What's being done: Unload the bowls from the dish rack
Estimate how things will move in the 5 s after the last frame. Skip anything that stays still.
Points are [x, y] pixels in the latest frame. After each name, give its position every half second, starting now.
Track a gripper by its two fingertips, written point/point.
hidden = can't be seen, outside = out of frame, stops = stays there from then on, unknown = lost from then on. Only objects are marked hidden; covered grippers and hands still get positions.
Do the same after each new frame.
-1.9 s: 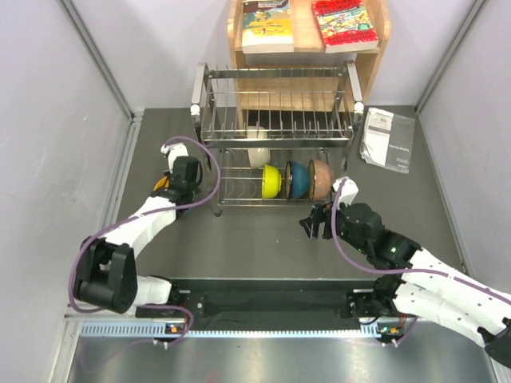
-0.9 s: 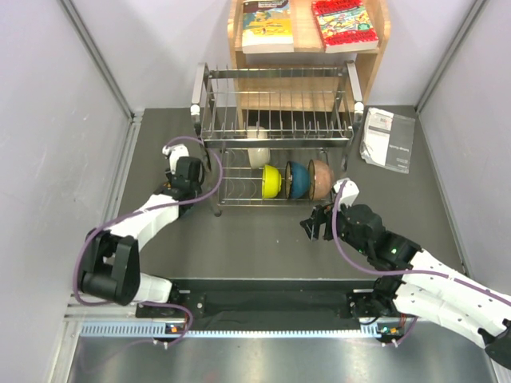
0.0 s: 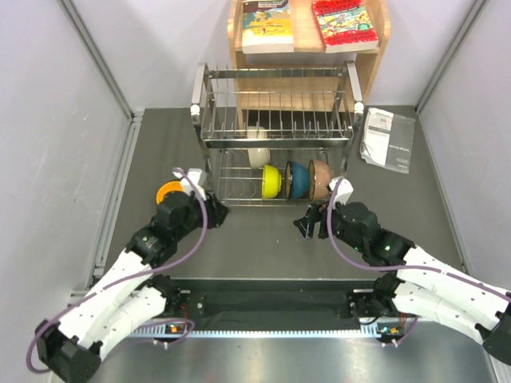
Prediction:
lime green bowl: [271, 181] [271, 181] [271, 181] [272, 181] [271, 182] [272, 183] [271, 183] [261, 185] [247, 198] [225, 215] [203, 229]
robot's left gripper: [222, 209]/[230, 210] [255, 200]/[265, 203] [264, 192]/[273, 195] [274, 189]/[278, 191] [275, 190]/[278, 191] [276, 191]/[279, 192] [280, 186]/[280, 186] [269, 187]/[269, 187] [257, 201]/[257, 201] [245, 218]/[245, 218] [210, 220]/[210, 220]
robot's right gripper: [295, 220]/[314, 213] [297, 218]/[316, 211] [299, 223]/[318, 216] [300, 228]/[319, 222] [301, 227]/[319, 221] [301, 227]/[320, 221] [302, 227]/[321, 222] [303, 226]/[323, 221] [303, 220]/[322, 216] [303, 216]/[323, 211] [303, 213]/[323, 208]

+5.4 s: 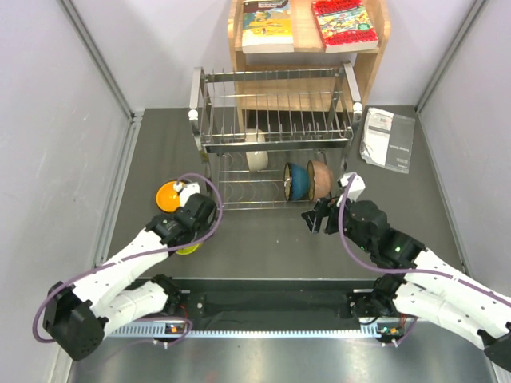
orange bowl: [173, 195] [174, 194] [176, 187] [182, 172] [187, 159] hidden [191, 151] stops
lime green bowl: [186, 239] [175, 237] [168, 228] [170, 210] [175, 192] [181, 184] stops
robot's left gripper: [202, 232]/[202, 232] [185, 229]/[185, 229] [182, 223]/[182, 223] [187, 205]/[187, 205] [191, 188]/[191, 188] [195, 185]/[201, 183] [186, 177]/[197, 173] [164, 177]/[174, 172] [195, 189]/[205, 189] [234, 211]/[242, 216] [260, 206]/[270, 211]
robot's right gripper: [303, 212]/[324, 207] [306, 206]/[327, 200] [307, 203]/[328, 197] [309, 200]/[331, 195] [312, 199]/[333, 195] [312, 202]/[334, 197] [313, 202]/[334, 197] [313, 202]/[334, 197] [310, 202]/[331, 198] [308, 200]/[329, 197] [314, 196]/[335, 192]

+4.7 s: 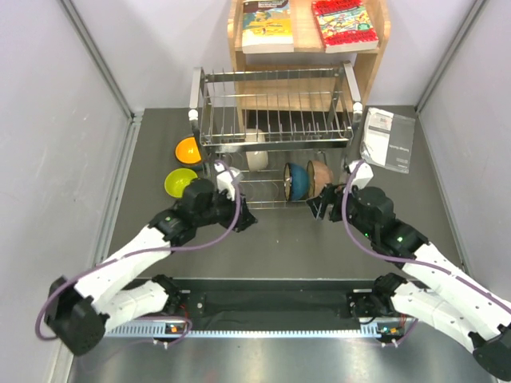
blue bowl with beige interior: [296, 181] [296, 181] [296, 181] [296, 181] [297, 182] [296, 183] [295, 183] [296, 183] [297, 182] [298, 182] [281, 198]
robot's left gripper: [247, 215]/[256, 219] [268, 202]/[278, 207] [281, 189]/[291, 195] [293, 190]/[302, 196] [305, 192]/[308, 193] [303, 192]/[305, 194] [304, 188]/[306, 189] [306, 185]/[308, 185] [308, 182]/[310, 183] [309, 187]/[311, 187] [291, 207]/[294, 208]
robot's right gripper: [308, 200]/[329, 196] [314, 196]/[335, 192] [315, 197]/[336, 194] [316, 199]/[337, 196] [315, 204]/[336, 200] [314, 206]/[335, 202] [315, 207]/[337, 203] [316, 207]/[338, 204] [317, 207]/[339, 204] [318, 206]/[340, 202] [324, 199]/[347, 198]

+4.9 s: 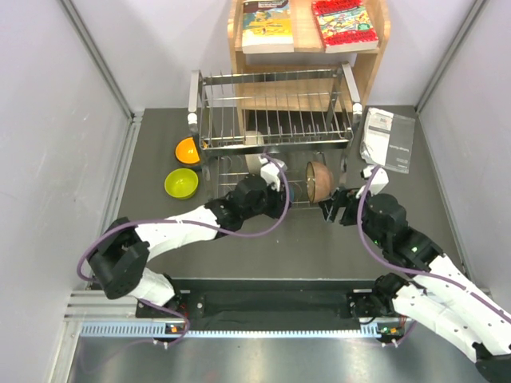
blue bowl with beige interior: [280, 195] [289, 221] [317, 223] [345, 225] [353, 225] [355, 227] [358, 227] [356, 238] [353, 236] [350, 232] [350, 232]
robot's left gripper: [290, 203]/[292, 204] [301, 239]/[303, 241] [335, 255]/[337, 258] [359, 246]/[360, 249] [358, 244]/[360, 247] [355, 241]/[359, 251] [351, 236]/[357, 248] [355, 218]/[364, 233] [346, 214]/[356, 229] [315, 202]/[328, 214] [295, 202]/[309, 212]
robot's right gripper: [321, 201]/[343, 199] [344, 196]/[369, 199] [366, 201]/[390, 208] [392, 203]/[417, 216] [401, 195]/[426, 210] [406, 177]/[432, 192] [400, 175]/[428, 189] [380, 175]/[408, 186] [374, 177]/[402, 187] [362, 185]/[388, 194] [352, 202]/[377, 212]

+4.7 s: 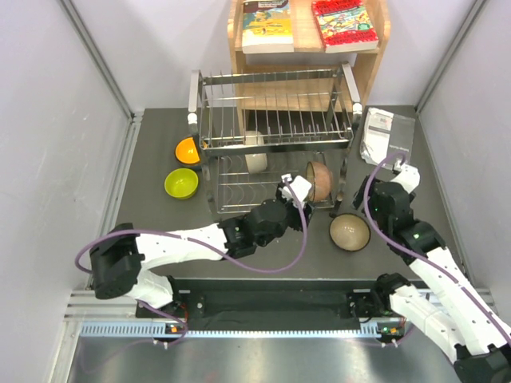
blue bowl with beige interior: [350, 232] [350, 232] [350, 231] [353, 231] [355, 231] [355, 231] [355, 231] [354, 230] [354, 224] [359, 214] [362, 198]
robot's left gripper: [301, 197]/[315, 208] [291, 203]/[305, 213] [290, 203]/[304, 212] [290, 204]/[304, 213] [291, 207]/[305, 216] [291, 209]/[305, 217] [292, 210]/[305, 218] [291, 209]/[304, 217] [289, 208]/[302, 217] [287, 208]/[301, 216] [280, 211]/[294, 220]
robot's right gripper: [357, 194]/[382, 204] [351, 212]/[375, 222] [348, 220]/[368, 231] [354, 216]/[374, 229] [364, 205]/[386, 220] [366, 213]/[389, 226] [362, 220]/[386, 233] [363, 227]/[378, 235] [370, 232]/[370, 232] [381, 229]/[382, 230] [379, 210]/[379, 210]

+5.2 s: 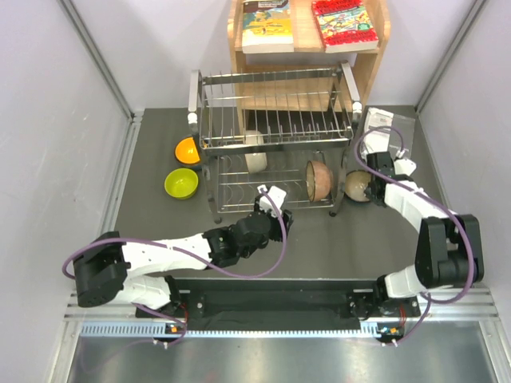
robot's left gripper: [277, 211]/[292, 219] [273, 205]/[289, 213] [288, 195]/[303, 204] [300, 190]/[315, 200] [313, 182]/[327, 192] [328, 190]/[328, 190] [325, 186]/[326, 186] [328, 179]/[329, 179] [329, 179]/[330, 180] [329, 198]/[330, 199] [332, 188]/[334, 188]
robot's right gripper: [377, 199]/[377, 199] [368, 187]/[378, 195] [373, 175]/[390, 190] [375, 179]/[392, 194] [382, 182]/[399, 197] [379, 189]/[396, 204] stops

